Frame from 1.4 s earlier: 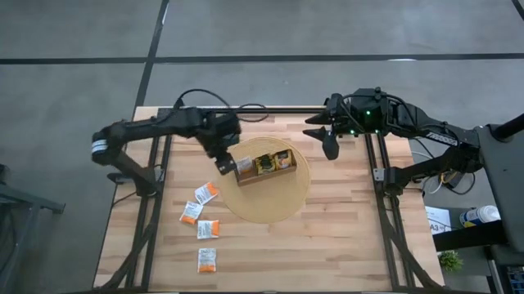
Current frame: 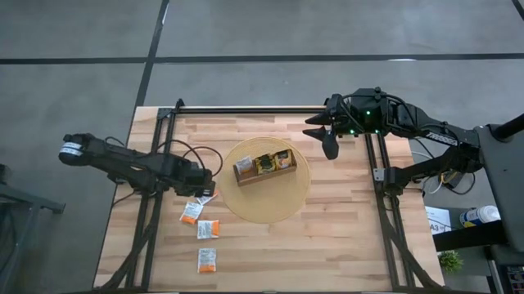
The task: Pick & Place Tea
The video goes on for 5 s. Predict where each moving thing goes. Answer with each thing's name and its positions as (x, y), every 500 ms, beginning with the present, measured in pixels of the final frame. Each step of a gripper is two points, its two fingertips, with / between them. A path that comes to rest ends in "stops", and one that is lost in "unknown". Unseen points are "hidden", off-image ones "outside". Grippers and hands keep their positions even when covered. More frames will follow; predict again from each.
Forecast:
white and orange tea bag: (206, 193) (206, 193) (206, 193) (206, 194) (206, 194) (206, 194) (206, 194) (210, 191) (220, 180) (236, 174) (259, 171)
robot's left gripper: (195, 194)/(202, 195) (192, 197)/(199, 196) (199, 200)/(205, 199) (194, 198)/(200, 197) (194, 192)/(200, 192) (193, 194)/(199, 195) (197, 197)/(197, 197) (205, 193)/(205, 193) (212, 181)/(212, 181) (227, 171)/(227, 171) (253, 166)/(253, 166)
robot's right gripper: (303, 132)/(305, 123) (303, 132)/(305, 123) (303, 132)/(305, 123) (303, 132)/(305, 123) (302, 131)/(305, 123) (301, 129)/(304, 121) (301, 129)/(303, 120) (301, 129)/(303, 120) (305, 128)/(306, 119) (304, 138)/(305, 128) (290, 157)/(288, 148)

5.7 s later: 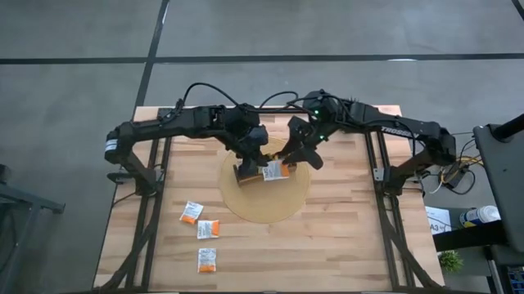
white and orange tea bag: (275, 170) (276, 170) (278, 169) (279, 167) (284, 143) (287, 125) (283, 125) (278, 126) stops
robot's left gripper: (267, 165)/(267, 165) (268, 165)/(268, 165) (268, 165)/(268, 166) (252, 166)/(252, 171) (256, 143)/(258, 149) (266, 120)/(267, 126) (268, 118)/(269, 125) (275, 118)/(276, 125) (274, 120)/(274, 127) (270, 124)/(270, 130) (273, 128)/(273, 129)
robot's right gripper: (283, 163)/(280, 156) (281, 168)/(278, 162) (279, 166)/(279, 165) (282, 164)/(282, 164) (288, 142)/(288, 142) (294, 124)/(294, 124) (287, 125)/(287, 125) stops

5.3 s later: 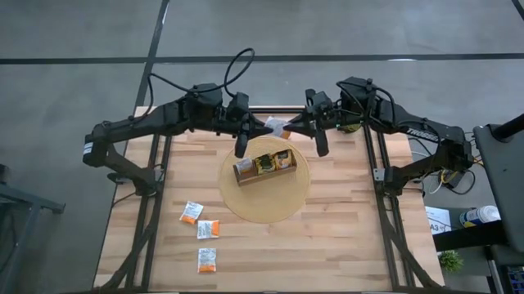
white and orange tea bag: (278, 127) (266, 138) (256, 148) (249, 157) (247, 161) (245, 163) stops
robot's left gripper: (273, 129)/(273, 129) (259, 135)/(259, 135) (247, 149)/(247, 149) (244, 159)/(244, 159) (244, 162)/(244, 162) (242, 165)/(242, 165) (244, 165)/(244, 166) (241, 162)/(242, 166) (232, 161)/(234, 165) (209, 177)/(211, 180) (187, 190)/(189, 193)
robot's right gripper: (284, 126)/(284, 125) (296, 126)/(293, 117) (316, 124)/(313, 115) (313, 123)/(312, 116) (312, 124)/(311, 117) (312, 124)/(311, 117) (312, 123)/(311, 117) (312, 123)/(311, 117) (311, 124)/(310, 118) (301, 130)/(301, 124) (297, 132)/(297, 127)

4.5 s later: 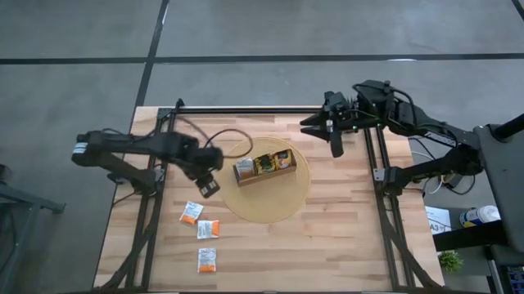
robot's left gripper: (209, 177)/(211, 180) (187, 190)/(189, 193) (191, 210)/(193, 213) (195, 202)/(195, 206) (192, 208)/(192, 215) (194, 203)/(194, 212) (194, 203)/(194, 213) (196, 209)/(196, 209) (224, 184)/(224, 184) (239, 158)/(239, 158) (249, 148)/(249, 148)
robot's right gripper: (301, 130)/(301, 124) (297, 132)/(297, 127) (297, 132)/(297, 127) (297, 132)/(297, 127) (297, 132)/(297, 128) (297, 131)/(297, 128) (298, 133)/(298, 130) (298, 134)/(298, 130) (299, 136)/(299, 133) (307, 139)/(307, 136) (307, 139)/(307, 136)

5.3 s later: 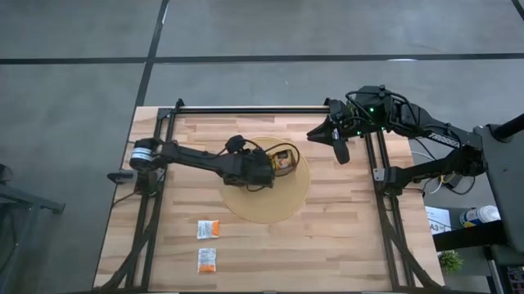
robot's left gripper: (250, 151)/(250, 151) (243, 151)/(243, 151) (244, 154)/(244, 154) (244, 158)/(244, 158) (243, 155)/(246, 160) (243, 154)/(246, 159) (249, 163)/(251, 169) (247, 176)/(247, 182) (246, 170)/(246, 175) (248, 167)/(248, 172) (245, 164)/(247, 176)
robot's right gripper: (307, 139)/(307, 136) (307, 139)/(307, 136) (307, 138)/(307, 136) (307, 138)/(307, 136) (307, 138)/(307, 136) (307, 138)/(307, 136) (308, 138)/(308, 136) (315, 142)/(314, 140) (329, 141)/(328, 138) stops

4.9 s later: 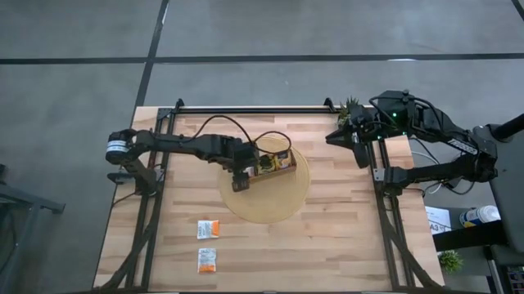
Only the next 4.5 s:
robot's left gripper: (246, 164)/(248, 176) (245, 167)/(247, 179) (244, 166)/(246, 177) (244, 168)/(246, 178) (246, 171)/(246, 171) (244, 171)/(244, 171) (244, 167)/(245, 173) (250, 169)/(251, 174) (248, 175)/(248, 175) (248, 178)/(248, 178)

